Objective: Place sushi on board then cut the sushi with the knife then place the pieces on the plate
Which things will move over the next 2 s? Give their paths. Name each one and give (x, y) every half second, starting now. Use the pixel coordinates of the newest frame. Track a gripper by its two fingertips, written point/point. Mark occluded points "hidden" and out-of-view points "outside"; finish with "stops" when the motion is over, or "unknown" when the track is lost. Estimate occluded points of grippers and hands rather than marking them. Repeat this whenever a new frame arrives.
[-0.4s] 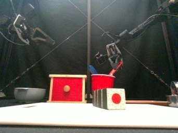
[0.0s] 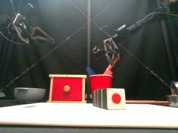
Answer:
red plastic knife: (106, 74) (105, 60) (100, 48) (93, 52) (93, 54)
left gripper: (54, 42)/(38, 44) (53, 40)/(35, 42) (54, 38)/(35, 42) (54, 36)/(38, 41) (58, 33)/(61, 44)
right gripper: (112, 65)/(114, 64) (113, 50)/(115, 49) (112, 40)/(115, 39) (110, 47)/(112, 46) (111, 50)/(112, 49)

